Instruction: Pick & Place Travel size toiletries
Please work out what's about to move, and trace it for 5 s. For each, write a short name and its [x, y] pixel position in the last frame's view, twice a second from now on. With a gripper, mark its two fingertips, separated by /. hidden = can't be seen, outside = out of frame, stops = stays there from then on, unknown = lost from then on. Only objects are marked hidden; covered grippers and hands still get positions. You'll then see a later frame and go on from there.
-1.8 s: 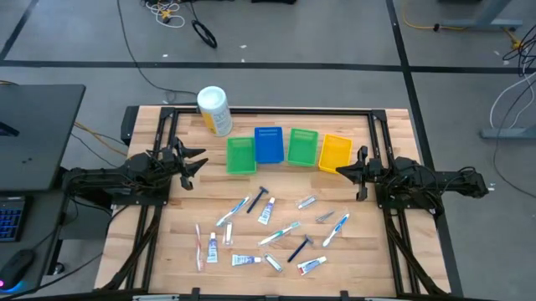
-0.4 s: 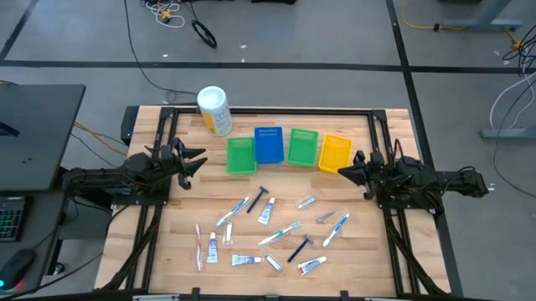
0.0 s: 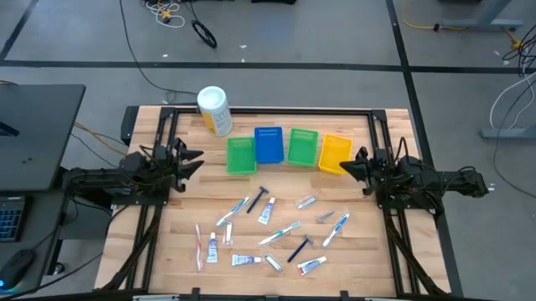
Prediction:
robot's left gripper: [204, 152]/[204, 161] [205, 154]/[205, 163] [213, 154]/[214, 161] [222, 153]/[224, 160] [229, 153]/[231, 160] [232, 153]/[235, 161] [232, 153]/[235, 161] [232, 153]/[235, 161] [235, 160]/[236, 167] [241, 181]/[244, 189] [239, 198]/[242, 205]
robot's right gripper: [340, 162]/[340, 162] [344, 147]/[344, 147] [340, 155]/[340, 155] [349, 144]/[350, 144] [344, 151]/[344, 150] [336, 156]/[337, 155] [338, 157]/[338, 157] [324, 167]/[324, 164] [298, 174]/[298, 168] [290, 169]/[290, 164] [290, 168]/[290, 162]

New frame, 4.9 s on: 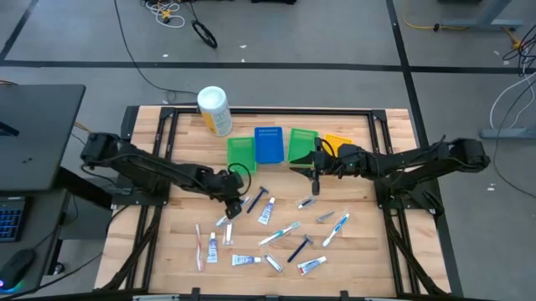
blue and white toothbrush: [234, 212] [233, 212] [232, 209] [231, 204] [234, 190] [238, 173] [242, 156] stops
robot's left gripper: [240, 196]/[243, 203] [239, 200]/[241, 208] [239, 203]/[240, 207] [239, 202]/[240, 203] [242, 162]/[243, 163] [245, 142]/[247, 143] [245, 147]/[247, 149] [243, 147]/[249, 150] [240, 144]/[246, 148] [224, 171]/[230, 175] [206, 202]/[213, 206]
robot's right gripper: [290, 168]/[290, 162] [290, 168]/[290, 163] [290, 168]/[290, 163] [290, 168]/[290, 163] [290, 168]/[290, 163] [290, 168]/[290, 163] [290, 167]/[291, 161] [290, 164]/[291, 159] [291, 167]/[292, 161] [291, 167]/[292, 159] [293, 152]/[296, 143]

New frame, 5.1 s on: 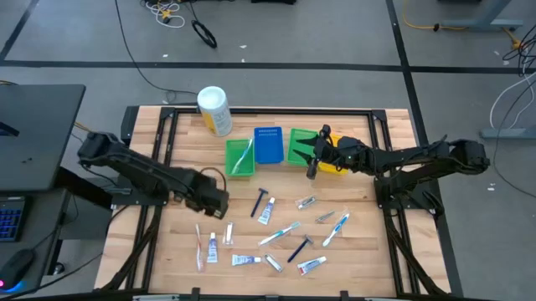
pink and white toothbrush: [198, 247] [198, 247] [198, 247] [202, 241] [205, 234] [213, 212] [231, 170] [241, 148] [241, 154] stops
robot's left gripper: [202, 211]/[209, 214] [191, 232]/[200, 233] [191, 237]/[200, 238] [193, 240]/[201, 241] [204, 234]/[205, 234] [218, 197]/[219, 198] [243, 141]/[245, 142] [245, 139]/[247, 140] [244, 146]/[245, 147] [241, 148]/[246, 151] [245, 139]/[251, 144]
robot's right gripper: [293, 148]/[297, 140] [296, 132]/[301, 124] [297, 129]/[302, 121] [297, 130]/[302, 122] stops

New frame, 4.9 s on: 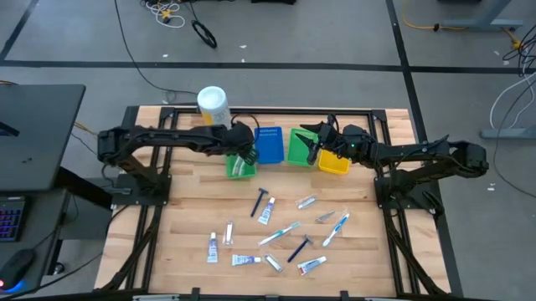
teal and white toothbrush: [280, 233] [280, 233] [280, 233] [280, 233] [280, 233] [280, 234] [279, 230] [275, 224] [265, 201] [258, 174] [258, 166]
robot's left gripper: [244, 142]/[250, 147] [245, 149]/[250, 154] [245, 152]/[249, 158] [249, 137]/[252, 145] [251, 137]/[254, 144] [250, 137]/[253, 145] [250, 137]/[253, 145] [246, 137]/[249, 145] [229, 145]/[231, 153] [236, 159]/[237, 167] [254, 162]/[254, 174]
robot's right gripper: [296, 133]/[300, 125] [293, 147]/[295, 138] [292, 179]/[292, 170] [294, 222]/[291, 214] [293, 228]/[291, 220] [295, 232]/[292, 224] [297, 229]/[295, 222] [291, 224]/[290, 221] [278, 204]/[277, 201] [270, 176]/[270, 172] [271, 174]/[271, 171]

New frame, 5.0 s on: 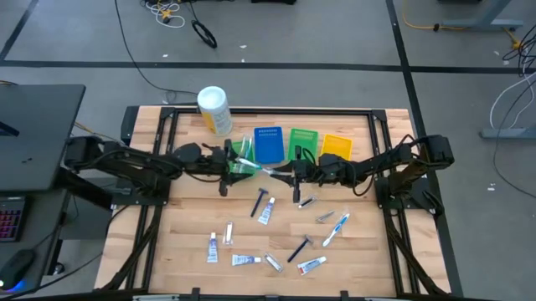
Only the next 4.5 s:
teal and white toothbrush: [258, 166] [258, 166] [259, 166] [252, 161] [242, 154] [241, 154] [240, 156] stops
robot's left gripper: [254, 162]/[254, 174] [265, 163]/[264, 173] [265, 164]/[265, 167] [261, 161]/[261, 163] [241, 144]/[242, 146] [240, 152]/[242, 154] [238, 156]/[240, 158] [238, 153]/[242, 158] [232, 142]/[237, 149] [238, 142]/[240, 151]
robot's right gripper: [271, 174]/[271, 171] [271, 175]/[271, 171] [271, 175]/[271, 171] [274, 177]/[276, 166] [277, 179]/[279, 168] [277, 179]/[279, 168] [277, 179]/[279, 168] [277, 179]/[279, 168] [277, 179]/[279, 168] [283, 203]/[281, 192]

